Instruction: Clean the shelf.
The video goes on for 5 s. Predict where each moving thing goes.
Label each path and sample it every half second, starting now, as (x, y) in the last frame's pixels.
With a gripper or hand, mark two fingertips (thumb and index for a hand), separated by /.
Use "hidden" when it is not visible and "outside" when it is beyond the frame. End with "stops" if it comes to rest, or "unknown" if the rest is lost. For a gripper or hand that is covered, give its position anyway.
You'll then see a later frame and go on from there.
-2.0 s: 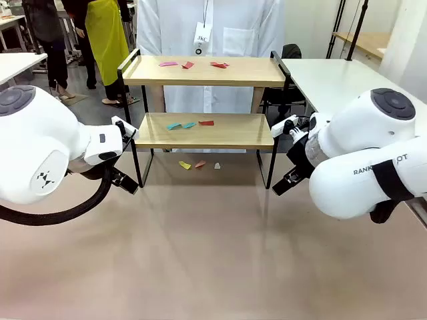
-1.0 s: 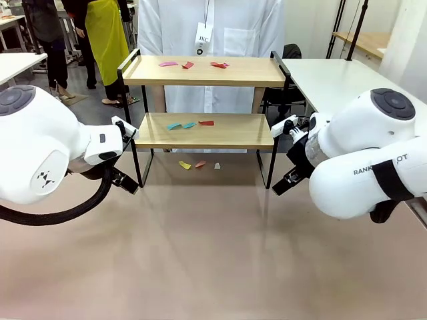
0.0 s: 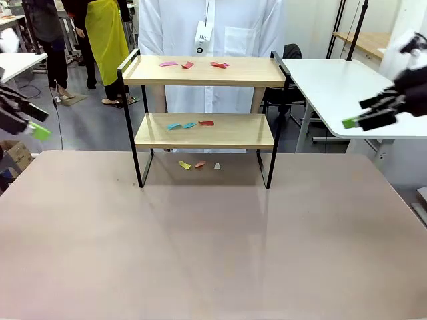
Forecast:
turquoise microfiber duster: hidden hidden hidden hidden hidden hidden hidden hidden hidden (148, 113) (130, 97)
hand on the left: (170, 143)/(168, 151) (170, 143)/(168, 151) (170, 143)/(168, 151) (170, 143)/(168, 151) (170, 143)/(168, 151) (170, 143)/(168, 151) (170, 143)/(168, 151) (170, 143)/(168, 151) (169, 143)/(167, 151) (135, 129)/(133, 138) (113, 100)/(108, 108)
robot's left gripper: (48, 138)/(47, 120) (25, 141)/(29, 122) (25, 139)/(28, 121) (29, 128)/(38, 114) (34, 133)/(45, 118) (43, 132)/(54, 119) (44, 129)/(56, 116) (35, 120)/(49, 107) stops
robot's right gripper: (360, 107)/(344, 123) (384, 119)/(372, 133) (381, 114)/(368, 129) (386, 123)/(376, 135) (371, 122)/(365, 133) (368, 125)/(363, 137) (365, 123)/(361, 135) (367, 113)/(363, 126) stops

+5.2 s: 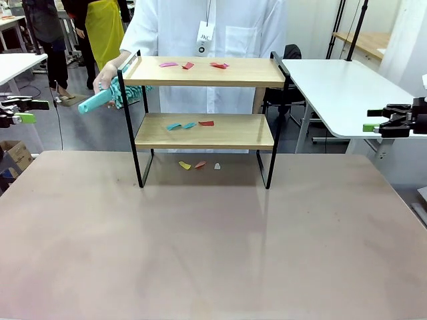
turquoise microfiber duster: (122, 90) (120, 86) (117, 86) (114, 86) (113, 86) (113, 87) (112, 86) stops
hand on the left: (104, 88)/(98, 97) (103, 82)/(96, 90) (100, 83)/(94, 91) (98, 84)/(92, 92) (97, 85)/(91, 93) (97, 86)/(91, 94) (97, 86)/(91, 94) (95, 84)/(90, 94) (94, 83)/(89, 94) (91, 82)/(88, 94) (89, 82)/(86, 94)
robot's left gripper: (35, 119)/(48, 106) (35, 119)/(48, 106) (35, 119)/(48, 106) (25, 86)/(35, 77) (12, 45)/(5, 39) (62, 68)/(43, 63) (90, 77)/(65, 69) (92, 77)/(67, 70) (104, 91)/(74, 83) (98, 100)/(68, 92) (86, 105)/(75, 102)

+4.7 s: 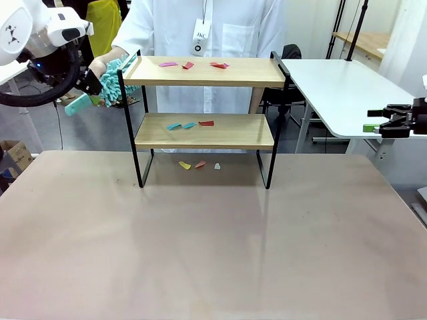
turquoise microfiber duster: (110, 85) (109, 85) (107, 84) (103, 84) (101, 85) (101, 85) (95, 85) (68, 89) (58, 120) (48, 151) (40, 176)
hand on the left: (90, 82)/(87, 94) (88, 82)/(86, 94) (86, 81)/(83, 92) (84, 83)/(81, 95) (101, 105)/(97, 114) (151, 131)/(148, 139) (171, 141)/(169, 150) stops
robot's left gripper: (95, 102)/(64, 94) (86, 105)/(76, 102) (84, 104)/(78, 102) (79, 103)/(74, 102) (78, 104)/(73, 103) (78, 105)/(74, 104) (77, 105)/(73, 104) (9, 92)/(5, 89) outside outside outside

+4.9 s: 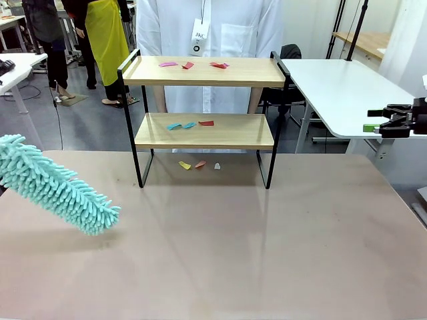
turquoise microfiber duster: (40, 175) (41, 177) (42, 178) (42, 178) (42, 178) (42, 178) (70, 187) (123, 188) (174, 182) (189, 180) (202, 179)
hand on the left: (169, 141)/(167, 149) (169, 141)/(167, 149) (170, 141)/(168, 149) (173, 141)/(170, 149) (180, 139)/(177, 147) (183, 139)/(181, 147) (178, 139)/(175, 147) (173, 139)/(171, 147) (172, 140)/(169, 148) (172, 140)/(169, 148) outside
robot's left gripper: outside outside outside outside outside outside outside (35, 172)/(39, 169) (115, 188)/(114, 186) (113, 189)/(112, 187) (145, 190)/(143, 188)

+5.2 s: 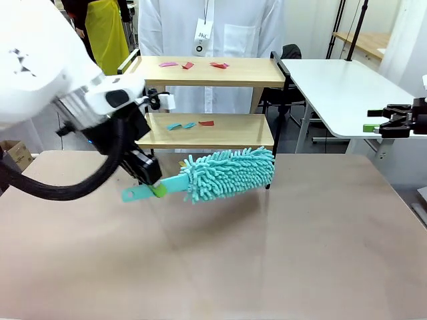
turquoise microfiber duster: (212, 177) (220, 181) (224, 178) (228, 175) (234, 172) (234, 171) (239, 173) (244, 176) (243, 177) (231, 175) (211, 173)
robot's left gripper: (162, 194)/(159, 192) (191, 202)/(187, 201) (211, 199)/(206, 199) (214, 200)/(209, 200) (231, 194)/(227, 195) (234, 193)/(230, 194) (247, 200)/(242, 201) (251, 209)/(247, 210) (249, 210)/(245, 211) (231, 208)/(227, 209) (209, 206)/(205, 207)

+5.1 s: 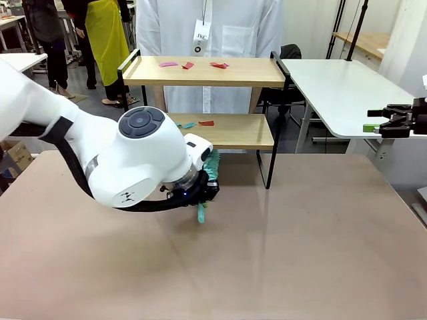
turquoise microfiber duster: (206, 173) (184, 170) (155, 165) (150, 162) (151, 162) (158, 165) (168, 169) (170, 171) (157, 179) (120, 178) (89, 165)
robot's left gripper: (204, 205)/(200, 206) (182, 203)/(178, 204) (151, 196)/(147, 196) (143, 192)/(138, 193) (144, 194)/(139, 195) (147, 193)/(142, 194) (151, 188)/(147, 188) (130, 190)/(127, 188) (109, 198)/(108, 196) (48, 180)/(48, 177) outside

